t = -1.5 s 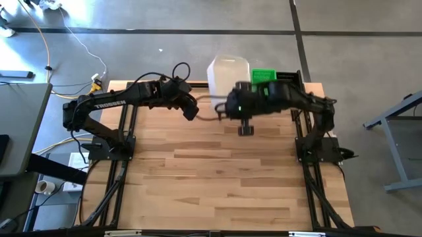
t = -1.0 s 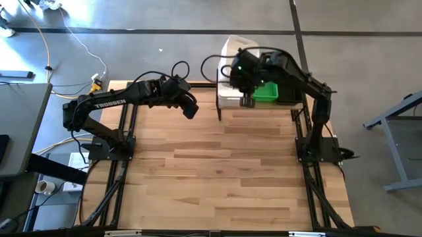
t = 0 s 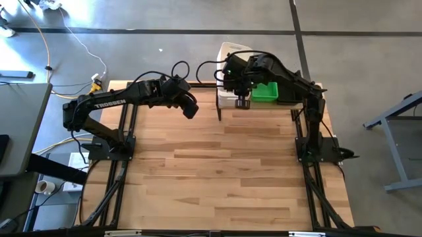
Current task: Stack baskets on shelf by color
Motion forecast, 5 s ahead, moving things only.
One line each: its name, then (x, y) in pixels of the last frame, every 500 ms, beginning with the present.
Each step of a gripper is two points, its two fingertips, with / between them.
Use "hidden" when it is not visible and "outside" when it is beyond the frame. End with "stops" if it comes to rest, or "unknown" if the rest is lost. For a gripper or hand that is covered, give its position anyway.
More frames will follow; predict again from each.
white plastic basket: (235, 67) (235, 67) (235, 67) (237, 66) (240, 63) (242, 60) (240, 62) (238, 64) (236, 67) (236, 70) (236, 74)
robot's right gripper: (236, 91)/(236, 91) (235, 93)/(235, 93) (236, 93)/(236, 93) (243, 86)/(243, 86) (260, 91)/(260, 91) (248, 88)/(248, 88) (239, 92)/(239, 92) (238, 93)/(238, 93) (238, 92)/(238, 92) (241, 95)/(241, 95) (241, 95)/(241, 92)

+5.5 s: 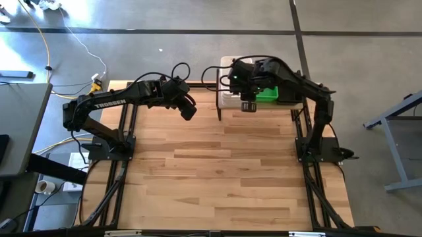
robot's left gripper: (186, 99)/(190, 103) (186, 99)/(190, 103) (187, 99)/(189, 103) (187, 98)/(189, 103) (183, 95)/(186, 100) (173, 100)/(176, 105) (165, 116)/(166, 121) (158, 122)/(158, 127) (166, 127)/(166, 132) stops
robot's right gripper: (243, 95)/(243, 90) (254, 78)/(257, 74) (260, 77)/(264, 75) (255, 81)/(259, 78) (257, 81)/(261, 79) (262, 81)/(267, 79) (256, 87)/(261, 85) (252, 92)/(257, 89) (256, 96)/(260, 93) (275, 92)/(279, 88) (279, 108)/(282, 104)

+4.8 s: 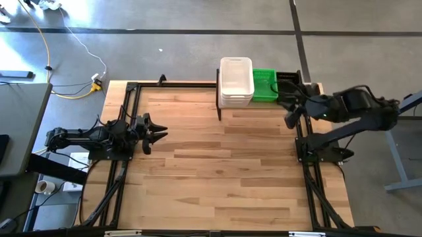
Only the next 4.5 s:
robot's right gripper: (280, 102)/(284, 98) (279, 116)/(280, 111) (273, 126)/(274, 121) (269, 131)/(269, 126) (267, 136)/(267, 131) (265, 140)/(265, 136) stops

